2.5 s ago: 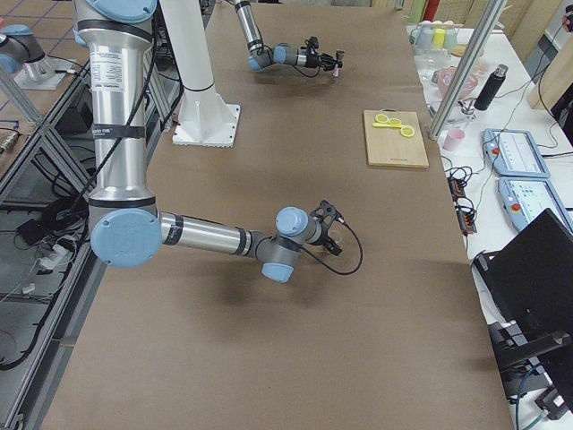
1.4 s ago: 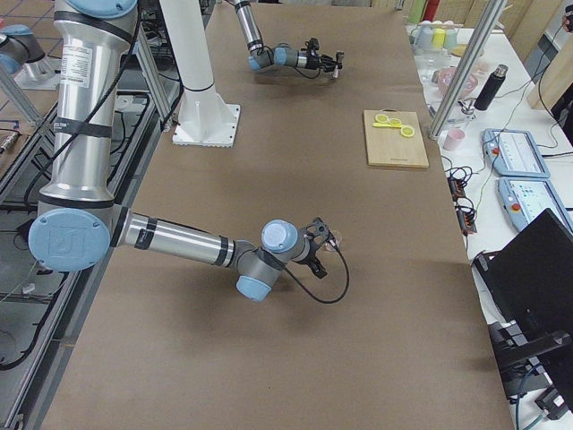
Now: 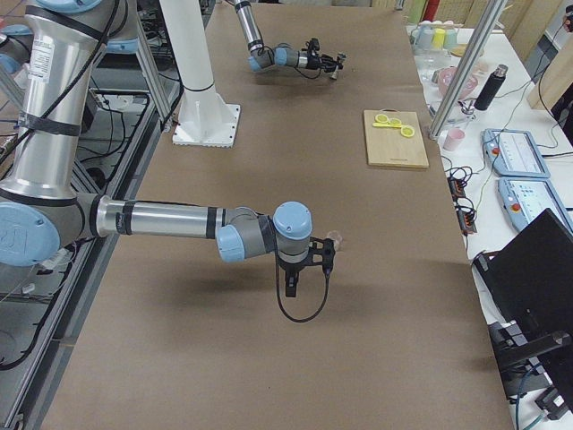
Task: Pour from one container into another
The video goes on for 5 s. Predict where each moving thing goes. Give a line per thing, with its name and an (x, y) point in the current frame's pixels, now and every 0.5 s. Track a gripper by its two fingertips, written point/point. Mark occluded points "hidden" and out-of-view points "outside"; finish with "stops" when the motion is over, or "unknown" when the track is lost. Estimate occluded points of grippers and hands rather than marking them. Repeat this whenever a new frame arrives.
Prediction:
robot's left gripper: (341, 65)/(342, 68) (341, 65)/(342, 68) (341, 64)/(342, 68) (341, 63)/(343, 68) (339, 60)/(342, 69) (340, 56)/(344, 65) (340, 50)/(344, 59) (341, 34)/(345, 42) (349, 27)/(352, 37) (352, 34)/(349, 46) (354, 35)/(346, 47)
robot's right gripper: (294, 261)/(293, 289) (294, 268)/(285, 297) (291, 269)/(282, 298) (289, 271)/(284, 300) (290, 275)/(288, 305) (292, 274)/(289, 304) (295, 272)/(294, 302) (296, 273)/(295, 303) (306, 269)/(307, 298) (306, 269)/(307, 299) (305, 275)/(304, 305)

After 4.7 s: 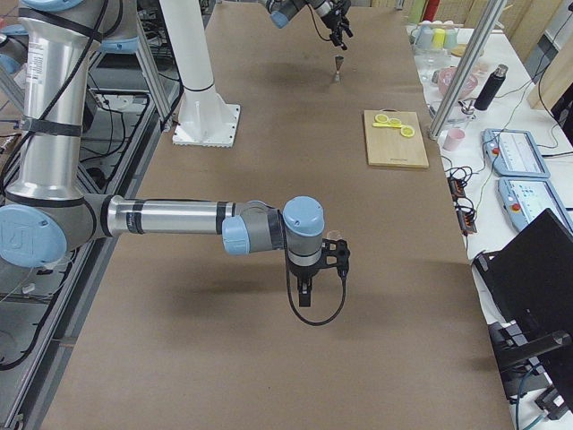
robot's left gripper: (351, 37)/(346, 49) (356, 31)/(348, 43) (358, 16)/(349, 26) (357, 3)/(348, 13) outside/(336, 2) outside outside outside stops
robot's right gripper: (306, 271)/(306, 301) (306, 276)/(303, 306) (307, 278)/(303, 308) (307, 279)/(303, 309) (305, 283)/(301, 313) (305, 284)/(300, 314) (306, 284)/(303, 314) (306, 285)/(302, 316) stops

